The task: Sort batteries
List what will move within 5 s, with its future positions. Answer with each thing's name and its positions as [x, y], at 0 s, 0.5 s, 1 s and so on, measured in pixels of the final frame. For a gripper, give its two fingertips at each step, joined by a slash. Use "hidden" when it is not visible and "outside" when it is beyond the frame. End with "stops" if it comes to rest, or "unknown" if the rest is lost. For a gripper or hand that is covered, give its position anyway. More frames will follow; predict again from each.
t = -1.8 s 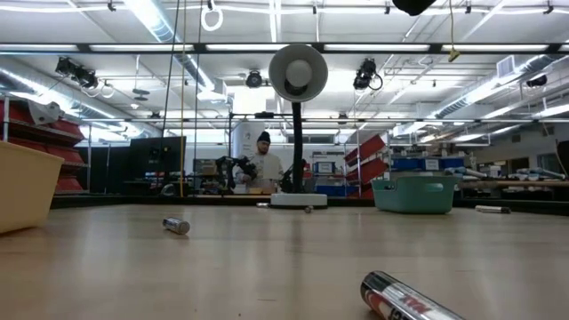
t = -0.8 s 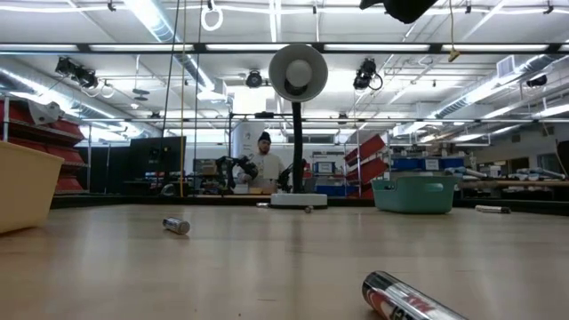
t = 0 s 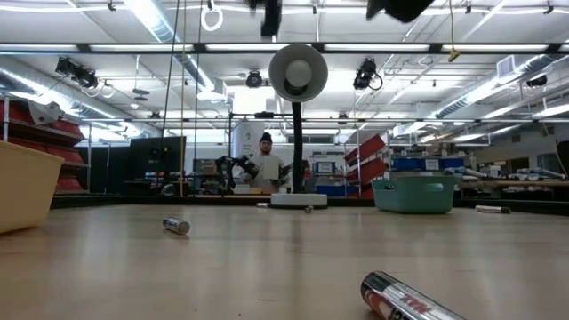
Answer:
robot's left gripper: outside outside outside outside outside outside outside outside [117, 9]/outside [141, 17]/[141, 1] outside
robot's right gripper: outside [251, 137]/[269, 155] [266, 157]/[284, 178] [304, 184]/[319, 204] [505, 150]/[506, 150] outside outside outside outside [561, 139]/[564, 140] outside

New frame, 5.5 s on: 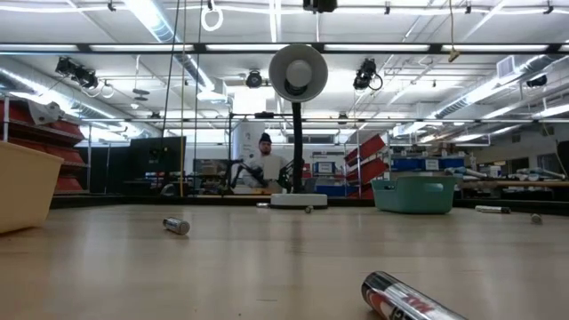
robot's left gripper: outside outside outside outside outside outside [62, 19]/outside outside outside outside [5, 94]/[2, 58]
robot's right gripper: outside outside outside outside outside outside outside/[259, 20] [259, 16]/[270, 47] [256, 28]/[267, 56] [301, 52]/[313, 72] [396, 105]/[407, 109]

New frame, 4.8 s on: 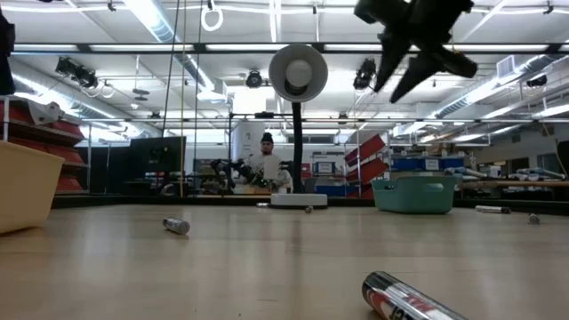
robot's left gripper: [4, 94]/outside [19, 87]/[16, 54] [65, 65]/[65, 50] outside outside outside [167, 6]/[166, 5] [171, 0]/outside [169, 8]/[169, 7] stops
robot's right gripper: [378, 93]/[391, 100] [383, 85]/[393, 93] [408, 35]/[414, 46] outside [485, 47]/[485, 47] outside outside outside outside outside outside

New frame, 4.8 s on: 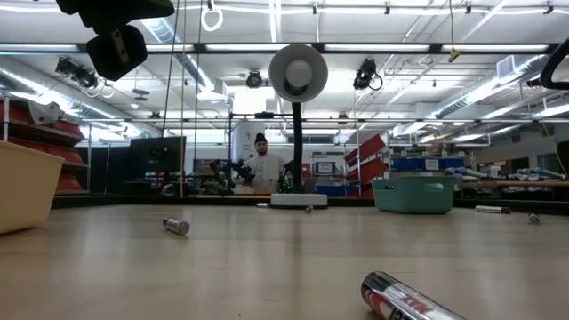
black and copper battery: hidden hidden hidden hidden [413, 131] [330, 75] [280, 26] [264, 5] [260, 0] hidden hidden
robot's left gripper: [170, 10]/[170, 9] [170, 12]/[170, 10] outside [215, 4]/outside [224, 24]/[224, 21] [237, 41]/[238, 38] [242, 20]/outside [247, 24]/outside [262, 17]/outside outside [270, 2]/outside
robot's right gripper: outside outside outside [506, 177]/[508, 179] [382, 114]/[383, 118] [305, 59]/[305, 64] [277, 10]/[277, 15] [261, 5]/[261, 10] outside outside outside

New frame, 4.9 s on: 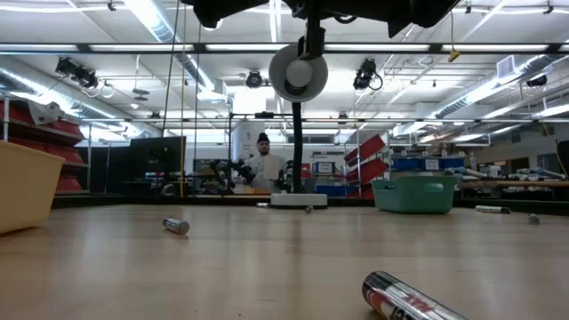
robot's left gripper: outside outside outside outside outside outside [125, 43]/[124, 21] [53, 80]/[40, 33] outside outside outside

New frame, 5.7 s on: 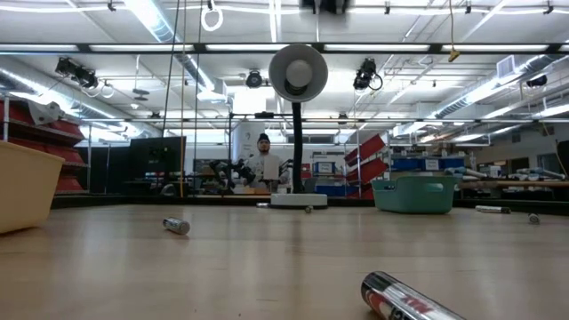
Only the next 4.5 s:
yellow plastic bin: [26, 186] [26, 186] [26, 186] [27, 186] [27, 186] [27, 186] [23, 174] [23, 176] [24, 185] [24, 185]
robot's right gripper: outside [268, 31]/[268, 39] [266, 70]/[267, 76] [262, 77]/[264, 81] [261, 77]/[262, 80] [258, 82]/[258, 84] [260, 77]/[260, 77] [262, 72]/[262, 72] [256, 80]/[256, 80] [257, 79]/[257, 79]

